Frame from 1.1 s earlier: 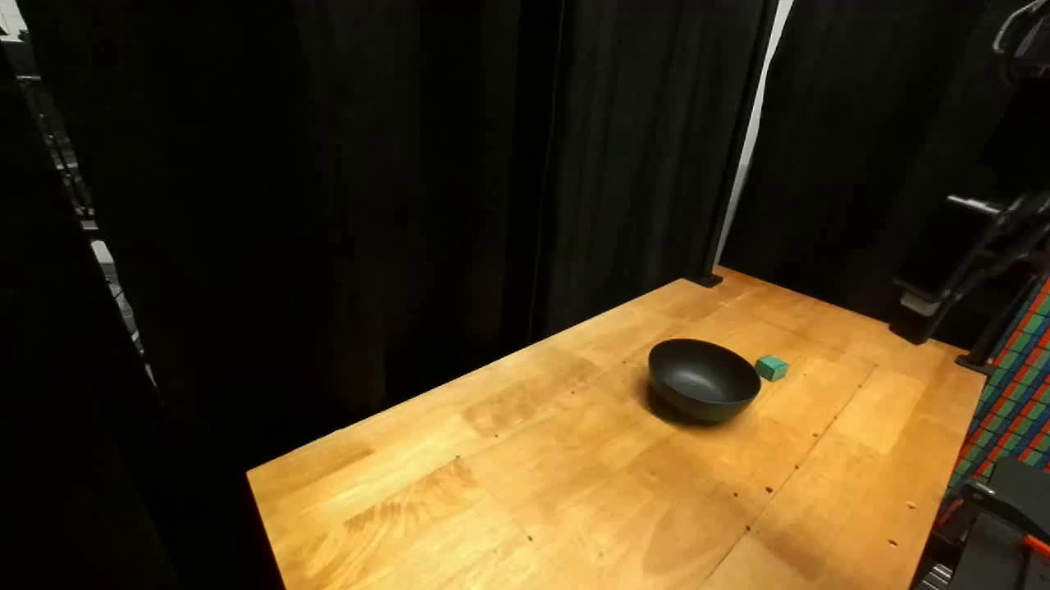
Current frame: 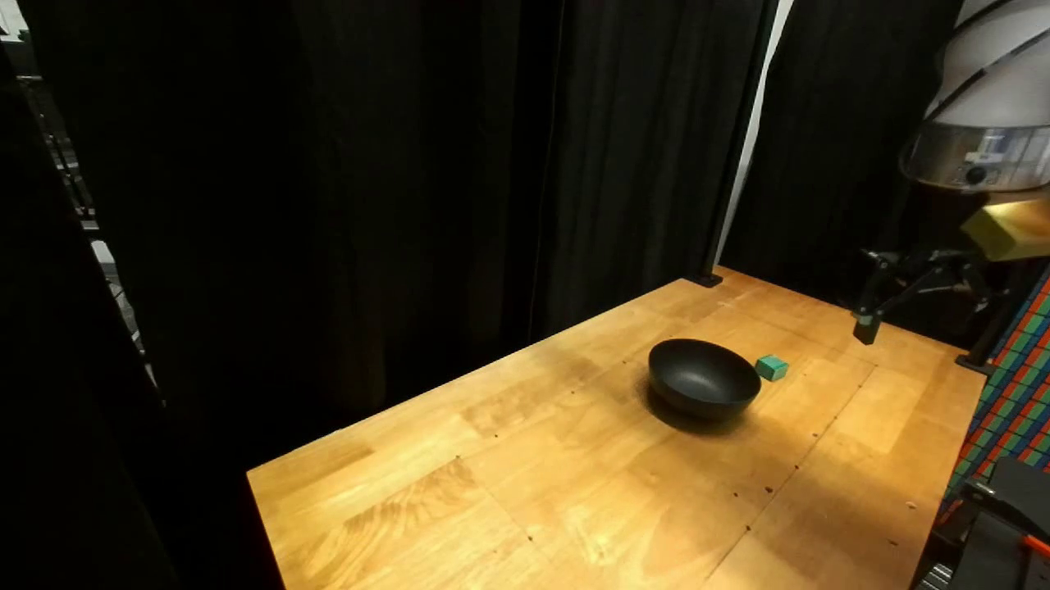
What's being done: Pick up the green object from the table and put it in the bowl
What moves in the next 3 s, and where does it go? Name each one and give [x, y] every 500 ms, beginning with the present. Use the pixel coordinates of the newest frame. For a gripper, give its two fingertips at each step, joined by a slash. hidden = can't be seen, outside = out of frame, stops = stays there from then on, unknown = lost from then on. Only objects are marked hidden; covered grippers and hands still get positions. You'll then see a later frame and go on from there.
green block: [771, 367] [771, 367] [771, 367] [771, 367] [770, 362] [766, 349] [763, 336]
gripper: [949, 328]/[867, 339] [907, 371]/[830, 362] [854, 382]/[792, 360] [820, 372]/[774, 344] [804, 388]/[768, 358] [790, 381]/[774, 366] [778, 350]/[762, 335]

